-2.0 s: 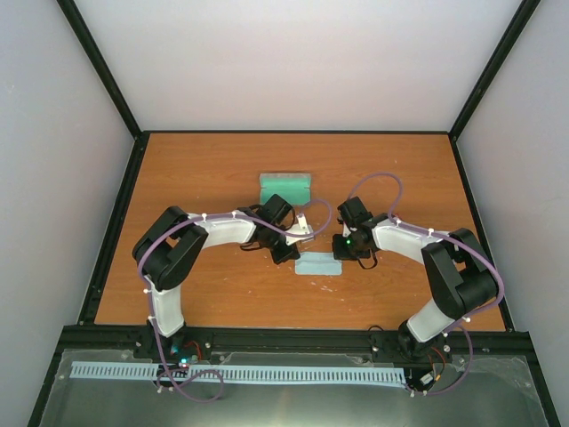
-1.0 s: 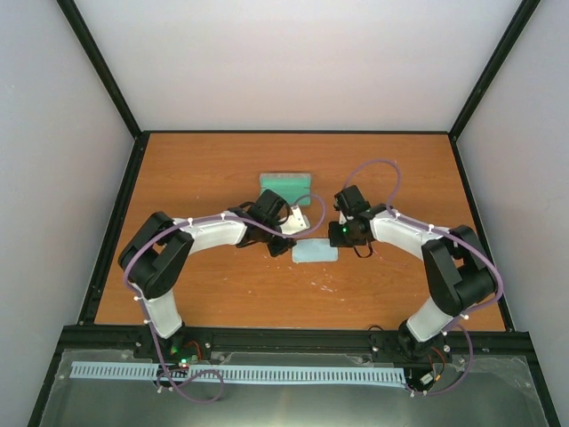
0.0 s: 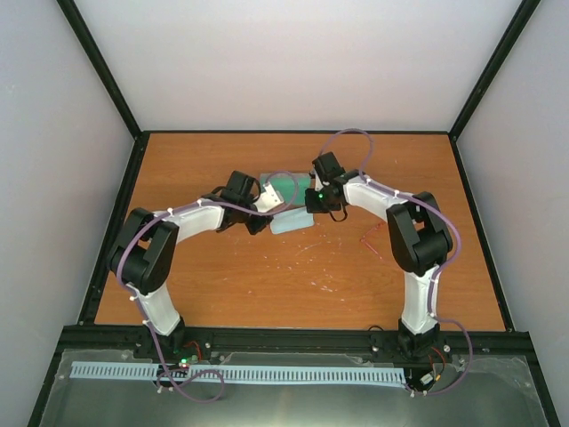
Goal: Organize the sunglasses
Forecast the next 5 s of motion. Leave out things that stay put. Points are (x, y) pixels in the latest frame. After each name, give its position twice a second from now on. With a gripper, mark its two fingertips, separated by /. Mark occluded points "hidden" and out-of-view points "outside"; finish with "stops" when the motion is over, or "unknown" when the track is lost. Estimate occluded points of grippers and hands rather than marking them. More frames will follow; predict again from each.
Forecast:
light blue cleaning cloth: (292, 221) (289, 212) (286, 206) (285, 201) (285, 198) stops
robot's left gripper: (271, 218)/(271, 218) (273, 206)/(273, 206) (266, 199)/(266, 199) (266, 193)/(266, 193) (265, 190)/(265, 190) (265, 186)/(265, 186) (265, 188)/(265, 188) (266, 187)/(266, 187) (264, 185)/(268, 190) (259, 185)/(266, 196) (264, 176)/(266, 178)
robot's right gripper: (311, 208)/(312, 208) (307, 202)/(308, 202) (303, 194)/(304, 194) (301, 188)/(302, 188) (302, 187)/(303, 187) (300, 182)/(301, 182) (301, 185)/(302, 185) (303, 185)/(304, 185) (300, 186)/(308, 186) (312, 183)/(324, 183) (386, 191)/(399, 198)

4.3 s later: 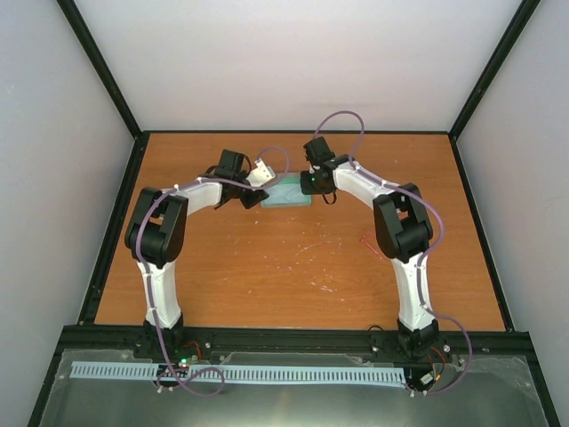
translucent red sunglasses: (389, 238) (389, 238) (389, 238) (389, 238) (389, 238) (389, 238) (389, 238) (388, 238) (380, 237) (368, 229) (366, 227)
robot's left gripper: (261, 187)/(267, 196) (260, 184)/(262, 187) (271, 165)/(273, 168) (269, 175)/(271, 178) (267, 177)/(269, 180) (264, 176)/(266, 179) (262, 175)/(264, 178) (259, 184)/(261, 187) (257, 185)/(259, 188) (255, 185)/(257, 188) (252, 183)/(255, 187)
robot's right gripper: (305, 188)/(316, 187) (345, 181)/(359, 185) (401, 218)/(410, 226) (382, 225)/(393, 235) (380, 216)/(391, 224) (373, 192)/(389, 194) (371, 212)/(386, 217) (374, 235)/(375, 236) (367, 244)/(368, 245) (355, 224)/(356, 225) (359, 200)/(373, 202)

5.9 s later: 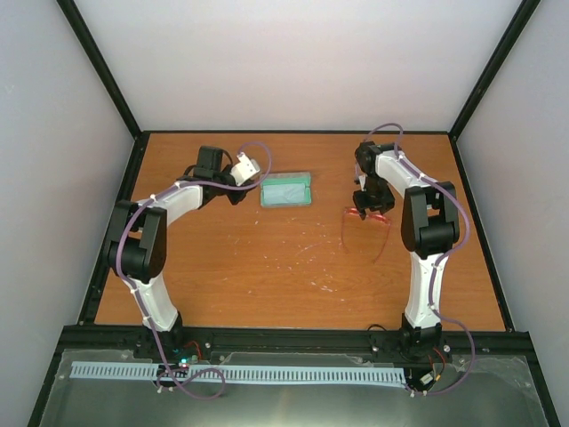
translucent red sunglasses: (366, 227) (362, 224) (356, 215) (344, 197) (317, 181) (310, 174) (307, 170) (310, 170) (309, 168) (305, 174) (304, 178)
robot's left gripper: (253, 182)/(255, 186) (253, 180)/(255, 184) (253, 180)/(255, 184) (266, 143)/(268, 146) (297, 133)/(298, 136) (310, 162)/(310, 164) (307, 155)/(308, 160) (269, 144)/(269, 144) (284, 195)/(284, 195) (297, 190)/(296, 191) (303, 183)/(302, 186)
robot's right gripper: (363, 219)/(381, 214) (359, 219)/(374, 215) (364, 218)/(367, 217) (337, 188)/(339, 188) (313, 182)/(315, 182) (308, 172)/(309, 172) (305, 170)/(307, 170) (314, 167)/(316, 167) (308, 170)/(309, 170) (297, 178)/(299, 178) (298, 180)/(300, 181)

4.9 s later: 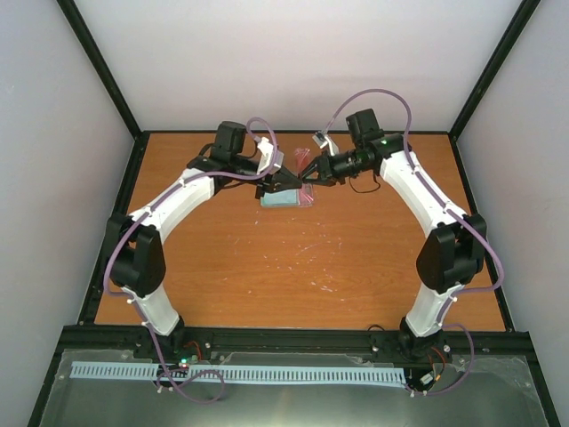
translucent red sunglasses: (304, 177) (303, 169) (302, 160) (302, 151) (302, 150) stops
robot's left gripper: (302, 184)/(302, 186) (283, 156)/(284, 167) (278, 162)/(279, 167) (280, 160)/(280, 164) (284, 160)/(283, 162) (289, 161)/(288, 163) (289, 162)/(288, 165) (291, 162)/(289, 166) (277, 155)/(277, 157) (284, 157)/(282, 161) (290, 164)/(289, 166)
robot's right gripper: (298, 179)/(299, 180) (296, 182)/(297, 183) (296, 160)/(296, 160) (298, 149)/(298, 150) (296, 151)/(296, 151) (296, 148)/(296, 149) stops

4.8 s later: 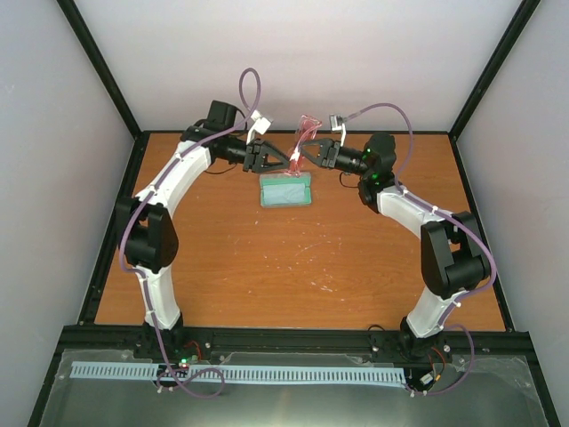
translucent red sunglasses: (302, 146) (302, 146) (302, 145) (301, 145) (300, 145) (300, 145) (291, 156) (286, 182) (291, 190) (296, 199) (300, 206)
robot's left gripper: (290, 163)/(289, 165) (290, 164)/(288, 166) (284, 159)/(283, 162) (287, 159)/(285, 162) (287, 162)/(287, 162) (287, 160)/(286, 160) (274, 165)/(274, 165) (270, 192)/(270, 192) (274, 202)/(274, 203) (278, 207)/(278, 208) (282, 209)/(282, 210)
robot's right gripper: (296, 145)/(296, 146) (295, 146)/(295, 146) (295, 145)/(296, 146) (295, 145)/(296, 145) (295, 145)/(295, 145) (295, 145)/(295, 146) (303, 164)/(306, 168) (345, 128)/(353, 129) (310, 174)/(319, 175) (321, 205)/(337, 185) (316, 213)/(325, 184)

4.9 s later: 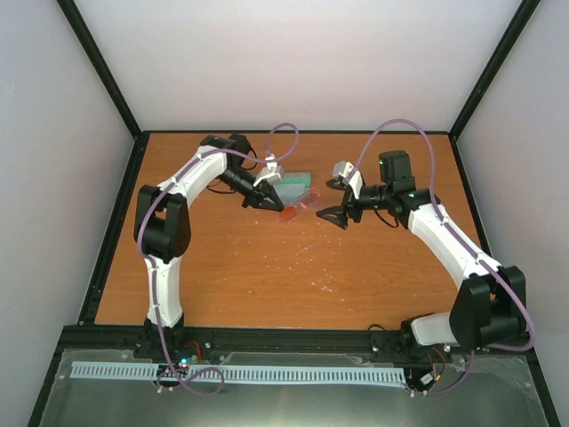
translucent red sunglasses: (300, 206) (300, 205) (300, 205) (300, 205) (300, 204) (301, 205) (299, 214) (301, 208) (304, 199) (307, 191) (297, 190)
robot's left gripper: (282, 209)/(282, 209) (283, 209)/(283, 209) (283, 209)/(283, 210) (284, 209)/(284, 210) (284, 209)/(284, 210) (285, 206)/(284, 212) (273, 187)/(273, 204) (259, 181)/(262, 196) (258, 180)/(261, 196) (250, 176)/(254, 191) (241, 176)/(246, 190)
robot's right gripper: (317, 213)/(328, 185) (312, 205)/(314, 179) (311, 208)/(313, 188) (306, 204)/(306, 193) (305, 202)/(305, 197) (305, 204)/(305, 200) (302, 208)/(302, 205) (306, 200)/(307, 198) (314, 193)/(315, 193) (314, 184)/(316, 185) (303, 183)/(305, 184)

